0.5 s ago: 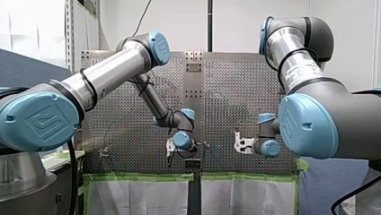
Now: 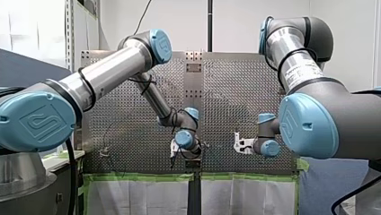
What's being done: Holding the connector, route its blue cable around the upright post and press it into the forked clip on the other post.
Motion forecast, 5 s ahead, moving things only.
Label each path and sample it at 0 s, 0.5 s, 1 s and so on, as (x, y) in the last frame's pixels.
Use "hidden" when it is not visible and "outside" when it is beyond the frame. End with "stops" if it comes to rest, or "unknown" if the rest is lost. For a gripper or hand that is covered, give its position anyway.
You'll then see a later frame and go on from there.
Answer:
robot's left gripper: (199, 150) (203, 149) (203, 150) (203, 150) (205, 148) (204, 148) (203, 143) (197, 133) (191, 128) (185, 124) (180, 117)

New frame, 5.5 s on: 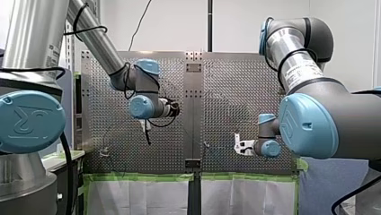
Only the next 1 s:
robot's left gripper: (177, 109) (168, 110) (161, 122)
robot's right gripper: (245, 145) (247, 145) (247, 136)

